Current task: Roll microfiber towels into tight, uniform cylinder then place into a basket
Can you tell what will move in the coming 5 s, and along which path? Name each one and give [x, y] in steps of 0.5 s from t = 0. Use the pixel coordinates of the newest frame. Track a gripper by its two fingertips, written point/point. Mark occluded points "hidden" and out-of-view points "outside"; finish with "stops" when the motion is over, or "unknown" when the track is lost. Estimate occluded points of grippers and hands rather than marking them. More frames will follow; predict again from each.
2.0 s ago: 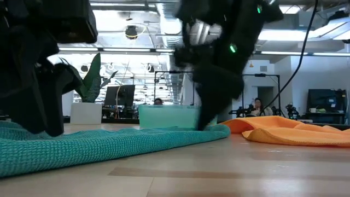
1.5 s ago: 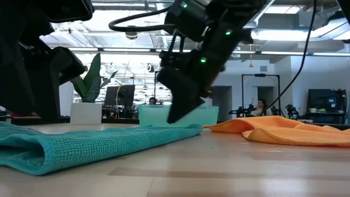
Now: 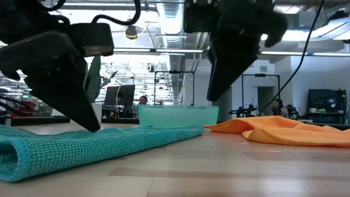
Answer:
teal microfiber towel: [71, 146] [72, 148] [77, 154] [77, 154] [77, 154] [77, 154] [86, 149] [118, 136] [113, 136] [107, 137] [104, 137]
robot's left gripper: [98, 129]/[97, 132] [80, 143]/[85, 144] [100, 121]/[101, 118] [77, 98]/[77, 101] [69, 90]/[70, 93] [70, 89]/[70, 92] [70, 89]/[71, 92] [72, 87]/[72, 91] [69, 90]/[68, 93] [66, 93]/[62, 98] [53, 73]/[28, 80]
robot's right gripper: [212, 100]/[211, 100] [219, 101]/[217, 100] [216, 101]/[215, 99] [184, 96]/[184, 95] [174, 109]/[175, 109] [176, 118]/[178, 117] [174, 139]/[176, 137] [174, 133]/[177, 130] [172, 124]/[174, 121] [184, 94]/[184, 92] [197, 62]/[196, 61]

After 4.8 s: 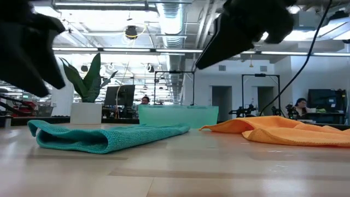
teal microfiber towel: [104, 137] [104, 137] [105, 137] [104, 138] [111, 133] [118, 129] [116, 128] [116, 129] [108, 129] [107, 116] [101, 90]
robot's left gripper: [61, 85]/[44, 93] [55, 96]/[29, 108] [63, 129]/[38, 144] [49, 143]/[34, 150] [82, 130]/[81, 130] [88, 129]/[88, 129] [87, 129]/[87, 129] [86, 130]/[85, 130] [72, 137]/[71, 138] [64, 133]/[62, 133] [40, 76]/[38, 75]
robot's right gripper: [198, 67]/[197, 65] [197, 63]/[196, 63] [196, 65]/[195, 65] [204, 67]/[200, 68] [203, 89]/[196, 90] [181, 100]/[164, 95] [150, 147]/[140, 127] [156, 150]/[150, 138] [160, 140]/[159, 139] [164, 109]/[164, 109] [162, 55]/[162, 55]

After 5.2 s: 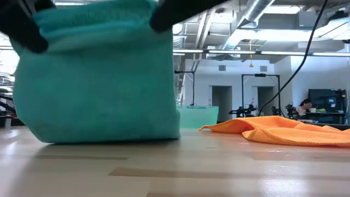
teal microfiber towel: [97, 77] [106, 94] [123, 107] [132, 107] [124, 96] [110, 79] [114, 78] [126, 86] [138, 96] [149, 107] [154, 114]
robot's left gripper: [43, 49]/[41, 48] [80, 54]/[80, 53] [108, 83]/[109, 83] [105, 88]/[106, 89] [83, 46]/[83, 46] [68, 25]/[68, 25] [61, 30]/[59, 29] [68, 41]/[59, 37] [74, 77]/[70, 80] [87, 101]/[86, 106] [88, 83]/[85, 88]
robot's right gripper: [159, 22]/[158, 22] [168, 58]/[167, 57] [173, 91]/[173, 91] [174, 96]/[174, 96] [154, 2]/[154, 2] [157, 6]/[157, 6] [176, 5]/[176, 5] [183, 12]/[183, 12] [182, 38]/[182, 38] [172, 60]/[172, 60] [175, 91]/[175, 91]

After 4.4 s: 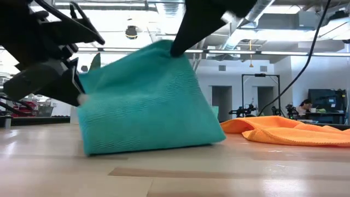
teal microfiber towel: [148, 105] [153, 112] [158, 120] [161, 126] [158, 128] [154, 131] [151, 132] [147, 132] [143, 132] stops
robot's left gripper: [89, 100]/[88, 106] [87, 85]/[84, 90] [115, 83]/[114, 87] [126, 106]/[126, 111] [133, 121]/[132, 125] [118, 104]/[116, 108] [136, 112]/[136, 116] [120, 126]/[121, 130] [121, 125]/[121, 130] [121, 121]/[122, 124] [118, 104]/[118, 107]
robot's right gripper: [174, 55]/[174, 55] [176, 88]/[176, 88] [174, 100]/[174, 99] [166, 100]/[169, 97] [170, 103]/[173, 98] [209, 108]/[208, 101] [197, 110]/[195, 104] [175, 104]/[175, 100] [168, 116]/[168, 111] [161, 122]/[162, 116] [160, 132]/[162, 128]

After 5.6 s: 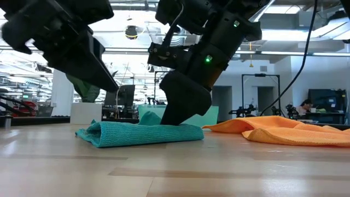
teal microfiber towel: [141, 132] [139, 132] [135, 129] [140, 130] stops
robot's left gripper: [118, 90]/[116, 91] [123, 128]/[120, 132] [124, 128]/[122, 133] [126, 104]/[122, 109] [122, 138]/[118, 145] [118, 139]/[114, 147] [117, 142]/[112, 149] [116, 142]/[112, 150] [116, 142]/[111, 150] [115, 142]/[110, 150] [118, 139]/[113, 149]
robot's right gripper: [160, 132]/[162, 129] [157, 130]/[161, 127] [156, 130]/[162, 128] [162, 132]/[167, 129] [163, 132]/[167, 130] [168, 133]/[173, 130] [175, 104]/[179, 102] [179, 112]/[179, 108] [189, 138]/[188, 134] [188, 137]/[187, 134] [182, 129]/[181, 126]

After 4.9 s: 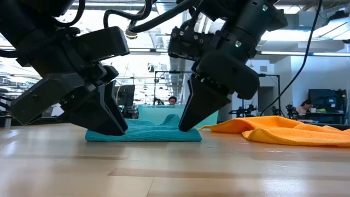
teal microfiber towel: [143, 131] [136, 131] [124, 131] [124, 131] [124, 131] [124, 131] [124, 131] [124, 131] [124, 131] [125, 131] [127, 131]
robot's left gripper: [117, 140]/[112, 149] [115, 128]/[108, 140] [83, 72]/[69, 76] [59, 9]/outside [47, 29]/[15, 24] [55, 65]/[27, 66] [75, 80]/[56, 82] [78, 109]/[58, 122] [85, 117]/[70, 130] [91, 130]/[79, 145] [89, 143]/[82, 153]
robot's right gripper: [181, 130]/[181, 127] [188, 112]/[187, 110] [225, 63]/[221, 61] [209, 34]/[203, 33] outside [235, 8]/[222, 17] [226, 30]/[213, 35] [186, 111]/[179, 103] [174, 114]/[172, 109] [176, 117]/[173, 112] [174, 117]/[172, 112]

